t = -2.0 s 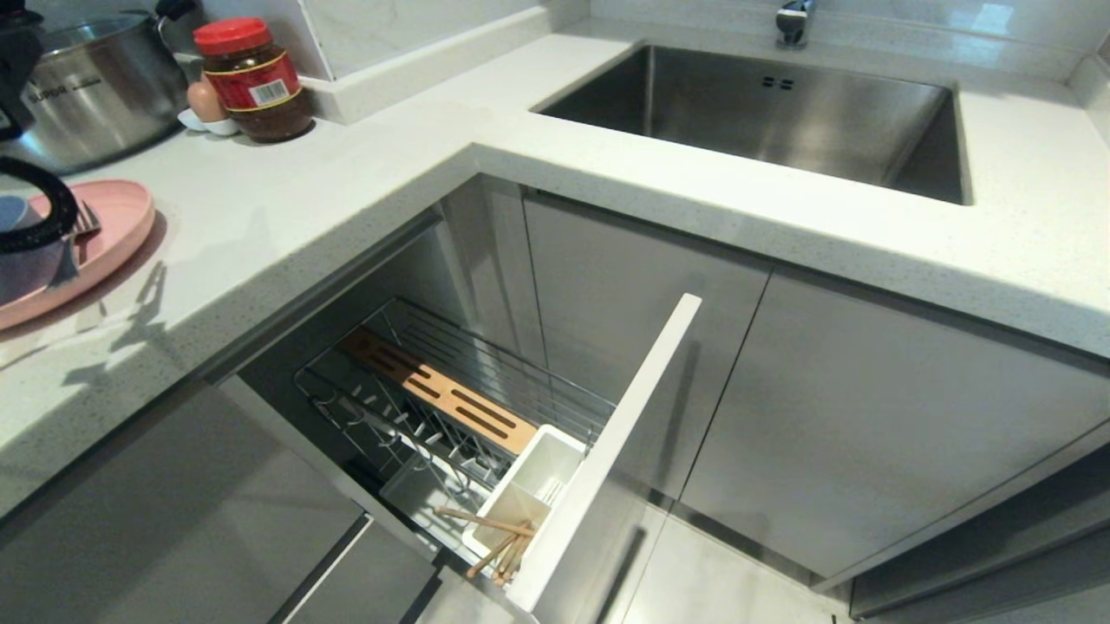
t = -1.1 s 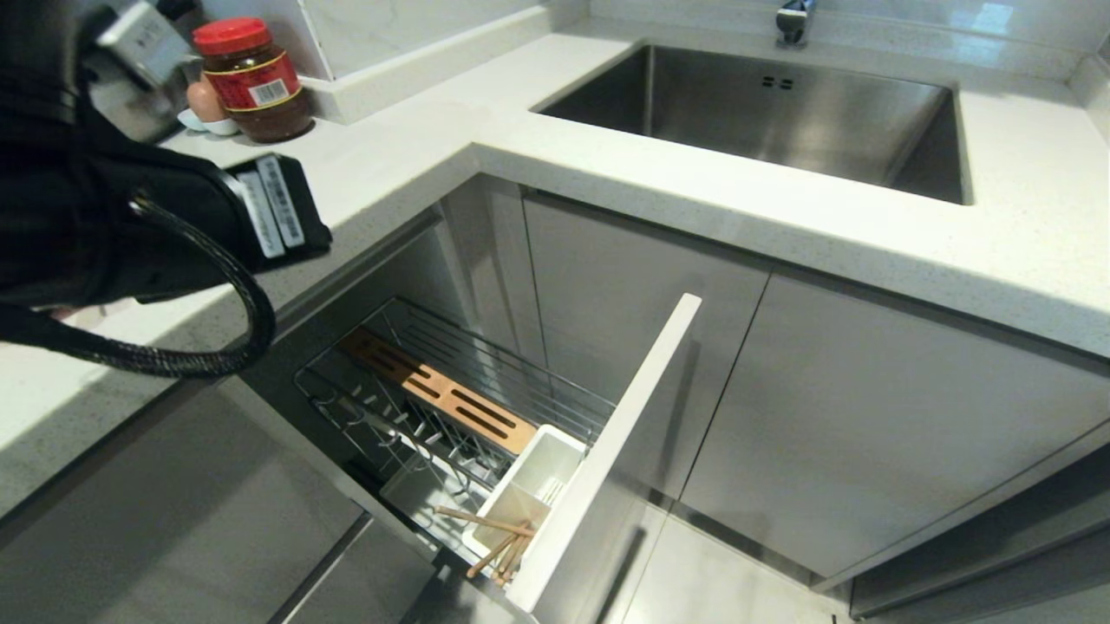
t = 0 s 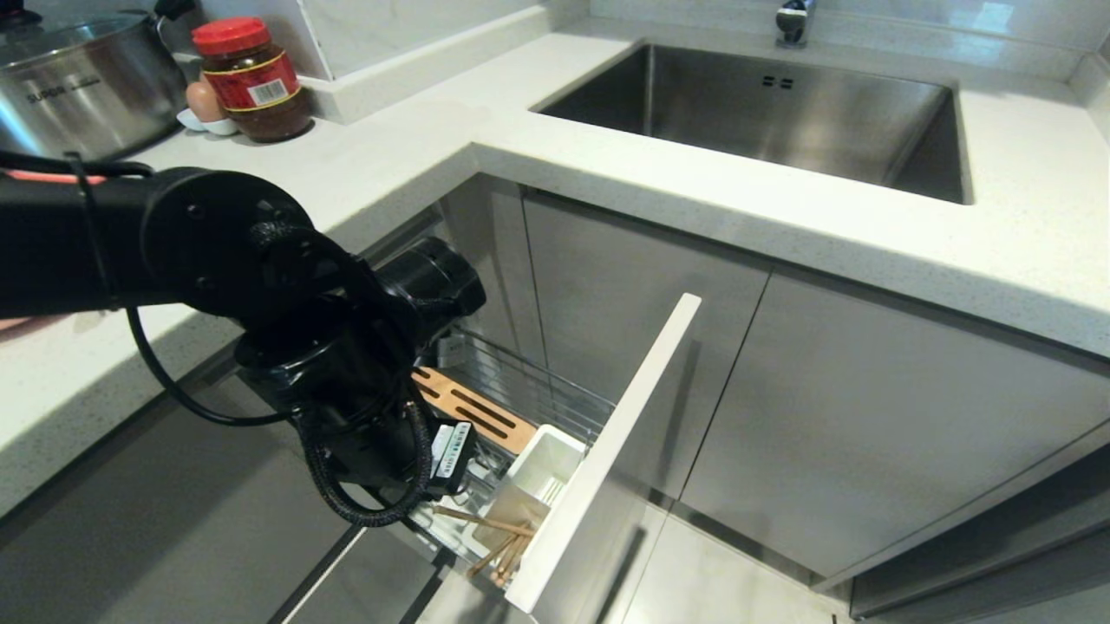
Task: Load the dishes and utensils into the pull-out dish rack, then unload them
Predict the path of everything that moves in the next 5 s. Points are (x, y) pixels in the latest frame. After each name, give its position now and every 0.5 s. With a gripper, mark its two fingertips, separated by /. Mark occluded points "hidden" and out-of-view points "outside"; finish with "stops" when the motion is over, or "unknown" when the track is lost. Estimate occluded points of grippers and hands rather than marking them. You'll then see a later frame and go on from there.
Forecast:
wooden chopstick: (482, 520) (482, 520) (482, 520) (482, 520) (482, 520) (482, 520) (482, 520) (482, 520) (485, 535) (471, 545) (424, 523)
robot's left gripper: (435, 491)/(436, 491) (420, 509)/(456, 516) (403, 522)/(474, 539) (413, 536)/(495, 553) (415, 535)/(501, 552) (405, 518)/(494, 531) (395, 521)/(483, 537) (399, 527)/(487, 543) (437, 538)/(475, 545) (457, 544)/(464, 545) (450, 536)/(457, 537)

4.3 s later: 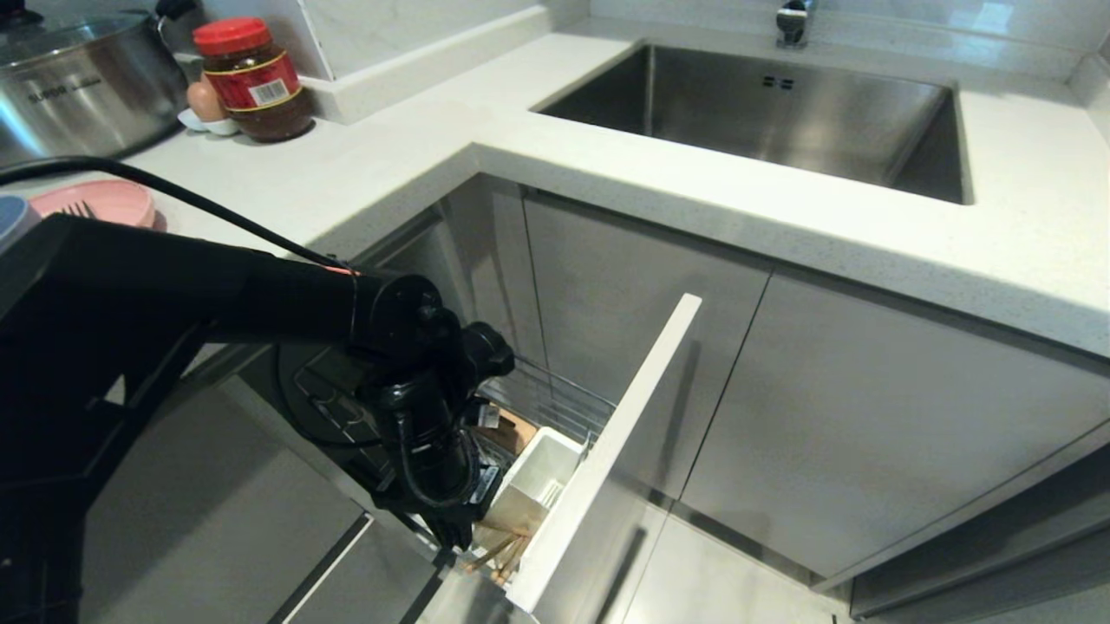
wooden chopstick: (487, 553) (440, 530) (392, 508) (339, 478) (227, 333) hidden hidden hidden hidden hidden hidden
robot's left gripper: (455, 543)/(462, 544) (462, 541)/(468, 542) (399, 535)/(407, 537) (286, 528)/(294, 532) (104, 429)/(109, 432) outside outside outside outside outside outside

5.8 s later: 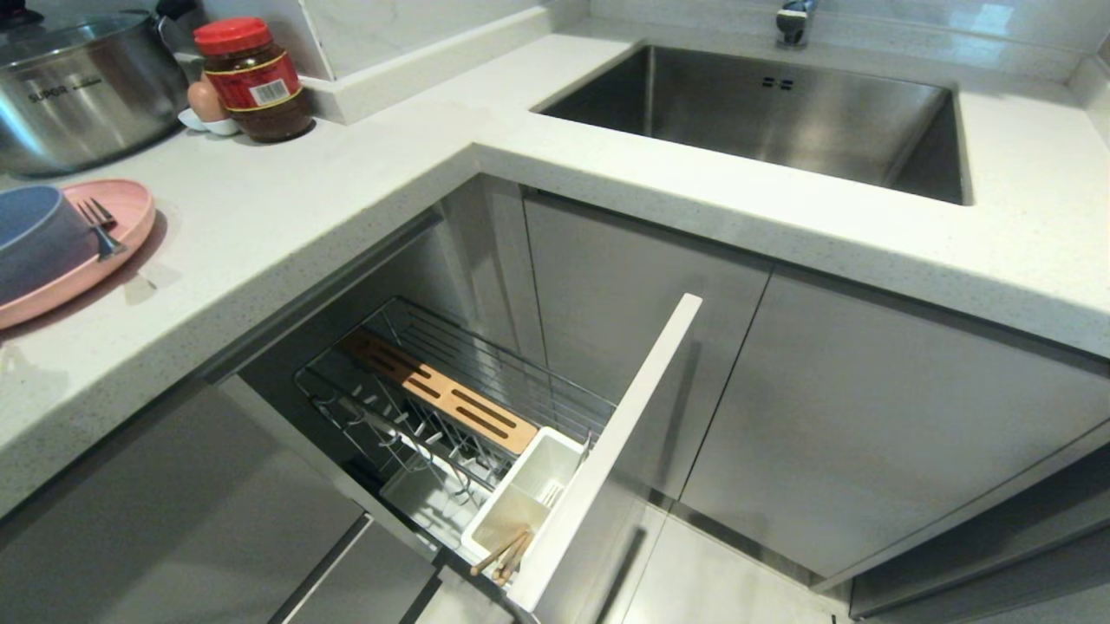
robot's left gripper: outside outside outside outside (67, 92)/(69, 90) (284, 302)/(286, 301) (332, 421)/(334, 421) (353, 482)/(419, 484) (381, 519)/(470, 524) (396, 545)/(490, 554) (402, 560)/(497, 572)

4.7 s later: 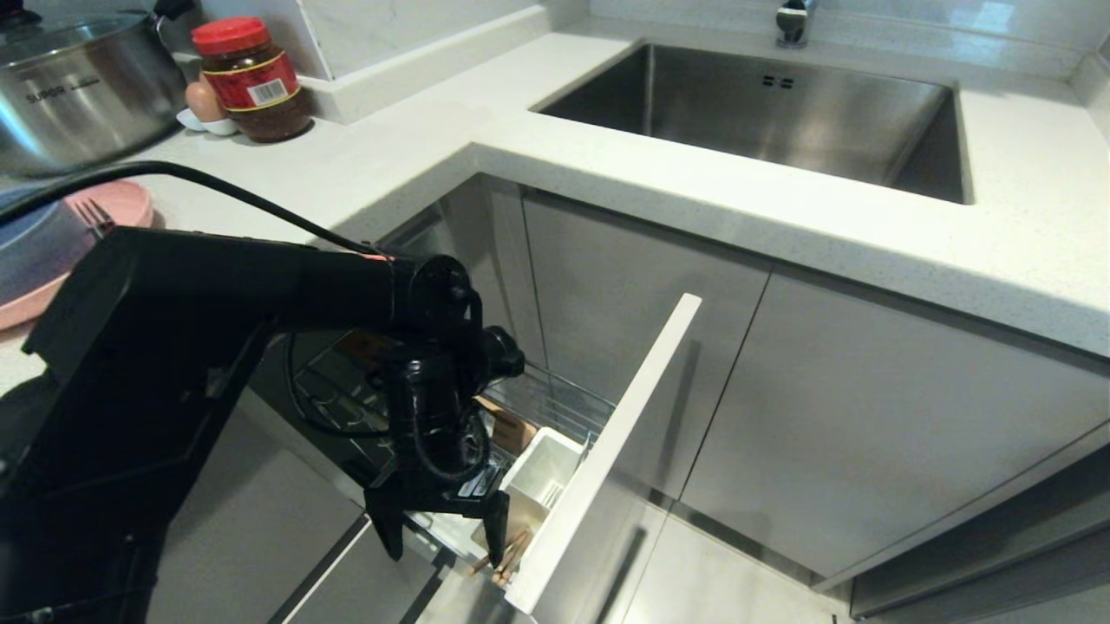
wooden chopstick: (498, 553) (498, 553) (497, 552) (495, 550) (494, 549) (491, 544) (487, 534) (482, 525) (468, 508) (417, 469) (225, 406)
robot's left gripper: (401, 554)/(496, 565) (400, 564)/(496, 578) (390, 568)/(487, 584) (394, 567)/(488, 586) (405, 565)/(497, 584) (435, 571)/(478, 579) (462, 579)/(468, 581) (458, 567)/(465, 568) (443, 532)/(450, 533) (398, 501)/(405, 502) (196, 452)/(203, 455)

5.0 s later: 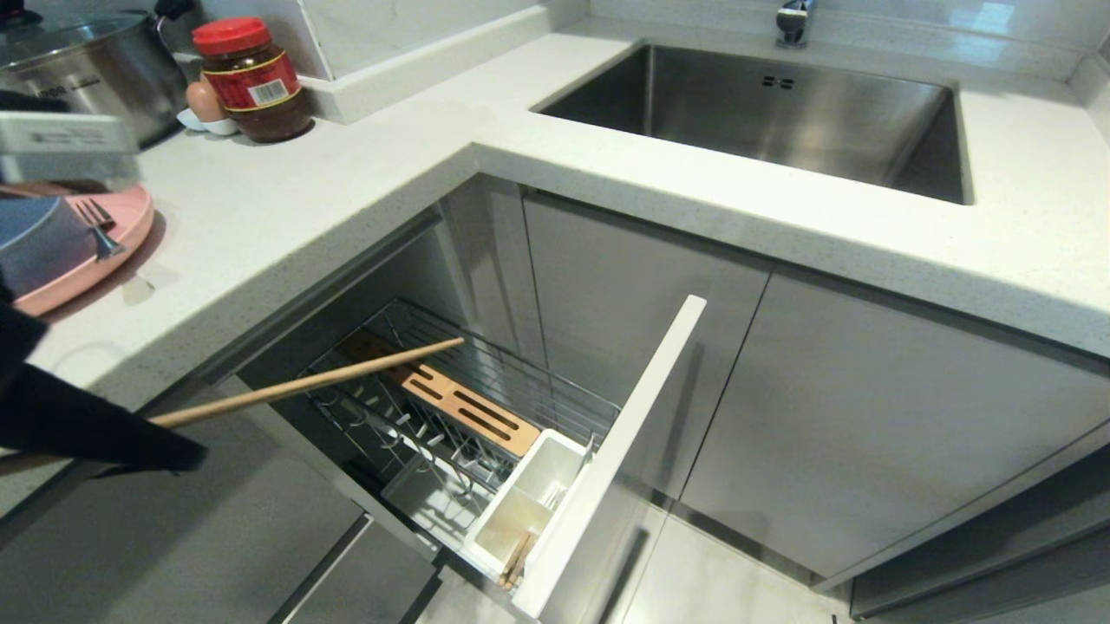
robot's left gripper: (196, 452)/(203, 455) outside outside outside outside outside outside outside outside outside outside

